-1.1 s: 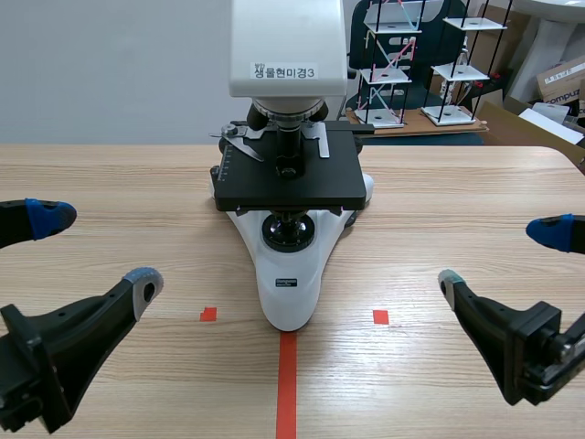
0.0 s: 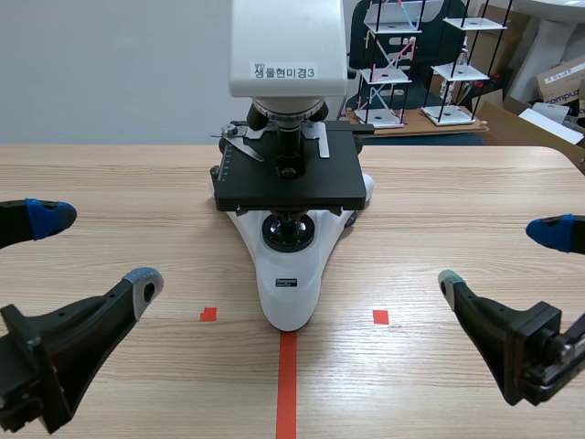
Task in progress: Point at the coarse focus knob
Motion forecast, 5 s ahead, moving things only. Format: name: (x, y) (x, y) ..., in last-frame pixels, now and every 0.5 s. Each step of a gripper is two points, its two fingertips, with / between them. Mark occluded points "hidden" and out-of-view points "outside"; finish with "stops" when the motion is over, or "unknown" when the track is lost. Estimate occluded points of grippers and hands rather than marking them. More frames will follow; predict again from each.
right gripper: (528, 230)/(443, 275) (528, 230)/(443, 275) (528, 230)/(443, 275) (528, 230)/(443, 275) (514, 237)/(459, 266) (486, 194)/(476, 198) (466, 80)/(460, 81) (430, 64)/(425, 65) (393, 79)/(389, 80) (383, 83)/(378, 85) (381, 84)/(377, 86)

